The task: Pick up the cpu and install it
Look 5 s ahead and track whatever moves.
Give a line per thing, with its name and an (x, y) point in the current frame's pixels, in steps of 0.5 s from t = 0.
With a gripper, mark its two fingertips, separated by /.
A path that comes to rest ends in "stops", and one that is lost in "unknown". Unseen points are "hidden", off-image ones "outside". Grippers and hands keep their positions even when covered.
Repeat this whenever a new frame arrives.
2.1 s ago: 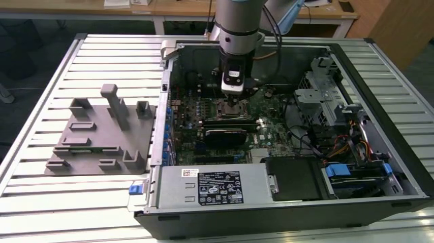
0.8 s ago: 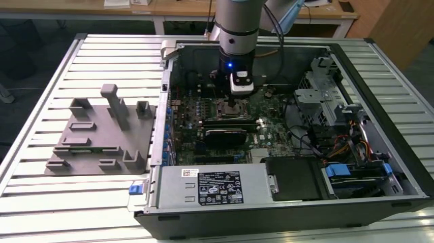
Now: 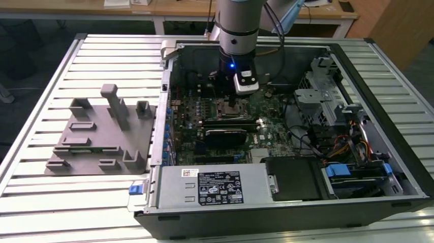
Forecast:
gripper: (231, 108)/(231, 108) (231, 108)/(231, 108) (231, 108)/(231, 108) (231, 108)/(231, 108) (232, 108)/(231, 108) (230, 108)/(230, 108) (227, 108)/(227, 108) (225, 109)/(224, 109) (223, 109)/(223, 109) stops

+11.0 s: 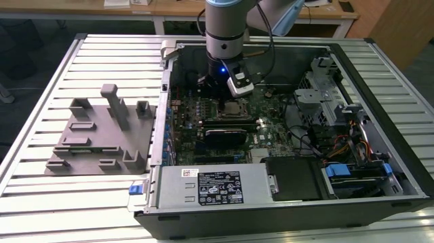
gripper: (221, 111)/(221, 111) (223, 111)/(222, 110) (223, 110)/(223, 110) (223, 110)/(223, 110) (225, 110)/(225, 110) (227, 110)/(226, 110) stops

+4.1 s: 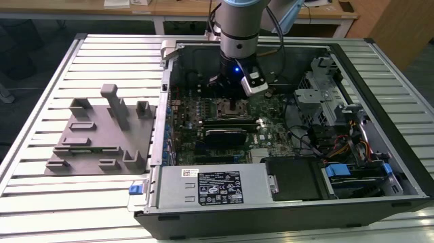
gripper: (232, 110)/(231, 110) (229, 110)/(229, 110) (229, 110)/(229, 110) (229, 110)/(229, 110) (229, 110)/(229, 110) (229, 108)/(228, 108) (225, 108)/(225, 108) (224, 107)/(223, 107) stops

